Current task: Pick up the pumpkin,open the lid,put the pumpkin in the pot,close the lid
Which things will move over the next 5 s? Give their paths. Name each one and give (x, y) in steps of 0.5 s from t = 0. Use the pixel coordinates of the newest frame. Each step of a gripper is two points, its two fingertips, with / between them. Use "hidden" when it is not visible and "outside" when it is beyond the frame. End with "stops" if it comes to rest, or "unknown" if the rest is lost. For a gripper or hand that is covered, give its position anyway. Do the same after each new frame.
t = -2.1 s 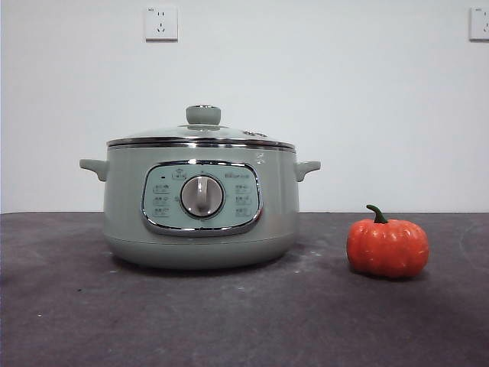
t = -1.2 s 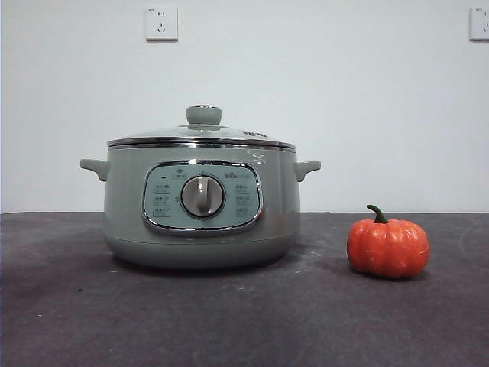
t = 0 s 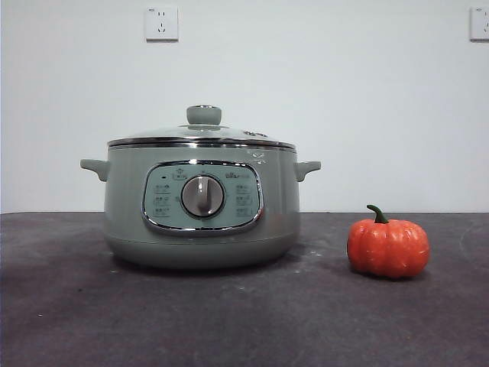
orange pumpkin: (388, 245) (388, 245) (388, 245) (388, 245) (389, 233) (407, 87) (432, 11) (435, 13) (435, 13) (435, 13) (386, 18)
left gripper: outside outside outside outside outside outside (149, 63)/(193, 39) (184, 118)/(229, 108) (188, 123)/(227, 116) (190, 122)/(221, 119) outside
right gripper: outside outside (365, 171)/(433, 184) (352, 246)/(423, 239) (355, 242)/(425, 231) (371, 89)/(448, 91) (393, 4)/(478, 20) (396, 7)/(481, 22) (396, 7)/(481, 22) (396, 7)/(481, 22) (350, 8)/(427, 29)

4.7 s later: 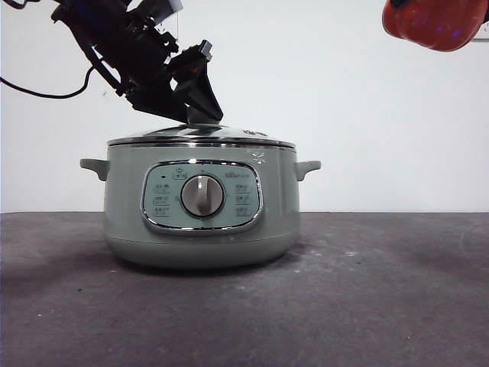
orange pumpkin: (435, 13) (365, 20) (287, 49) (202, 140) hidden hidden hidden hidden hidden hidden hidden
glass pot lid with green knob: (202, 131) hidden hidden hidden hidden hidden (132, 11) (179, 72) (196, 113) (202, 127) (202, 131)
left gripper: (190, 122)/(222, 119) outside outside outside outside outside outside (173, 55)/(207, 54) (184, 93)/(217, 92) (190, 113)/(223, 111) (191, 121)/(222, 119)
right gripper: (396, 7)/(481, 22) (330, 9)/(403, 32) (256, 38)/(318, 61) (174, 155)/(230, 156) (179, 180)/(236, 181) (222, 41)/(277, 48) outside outside outside outside outside

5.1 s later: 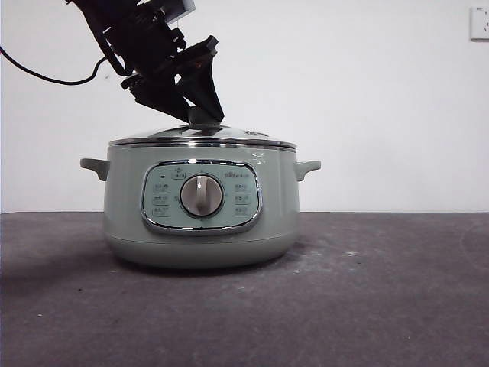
left gripper: (191, 122)/(222, 119) (185, 120)/(224, 112) (180, 118)/(226, 107) outside outside outside outside outside outside outside outside

